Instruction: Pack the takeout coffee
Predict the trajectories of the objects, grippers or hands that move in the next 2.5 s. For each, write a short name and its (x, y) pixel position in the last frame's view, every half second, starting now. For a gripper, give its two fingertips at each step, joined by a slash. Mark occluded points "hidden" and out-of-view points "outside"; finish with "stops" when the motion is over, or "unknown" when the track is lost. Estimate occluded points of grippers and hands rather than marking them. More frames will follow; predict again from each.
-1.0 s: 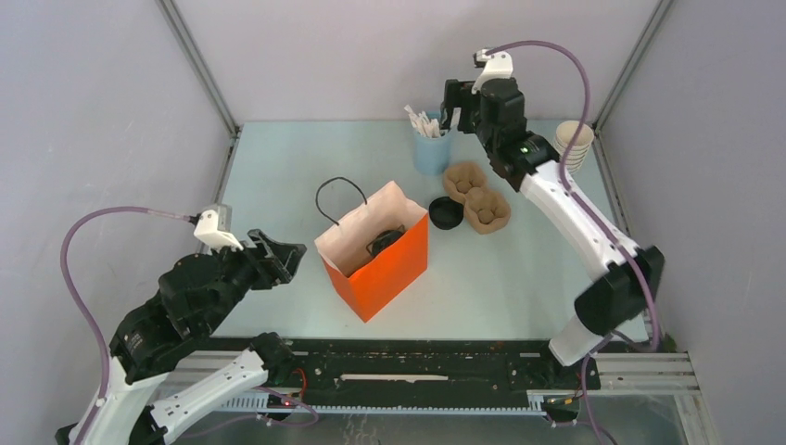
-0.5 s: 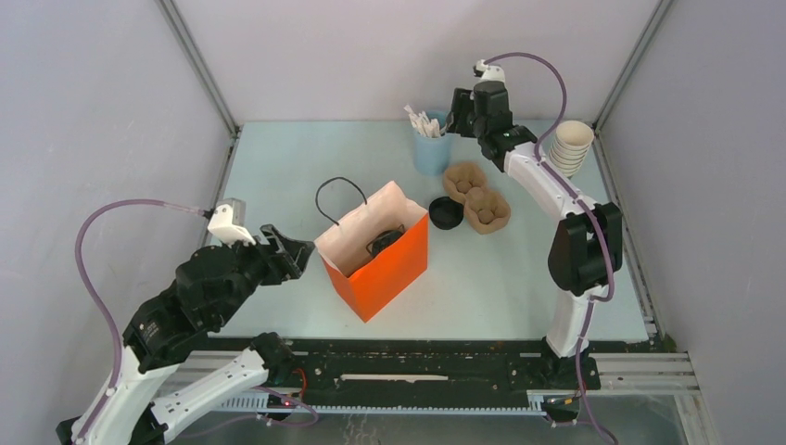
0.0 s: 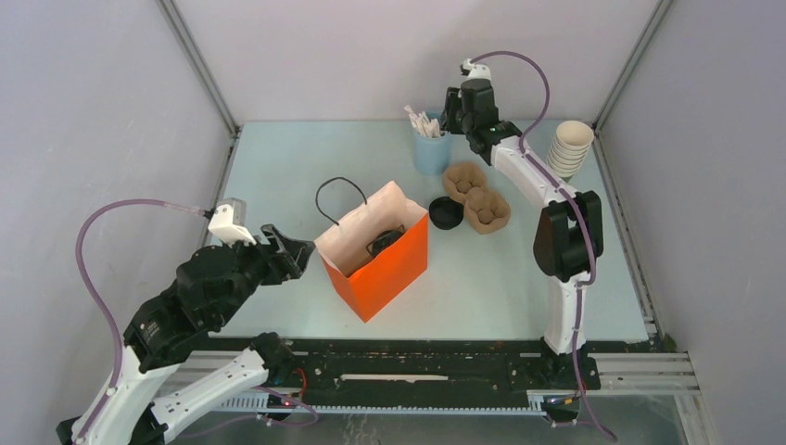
white wrapped straw: (435, 132) (435, 132) (455, 122) (399, 195) (360, 243) hidden
robot's left gripper: (287, 246)/(312, 242) (289, 246)/(314, 243) (279, 251)/(304, 247) (277, 253)/(302, 249) (277, 253)/(304, 249) (266, 246)/(298, 242)
robot's right gripper: (442, 117)/(454, 117) (451, 114)/(451, 114) (488, 85)/(488, 85) (411, 184)/(411, 184) (344, 220)/(352, 212) (409, 211)/(440, 185)

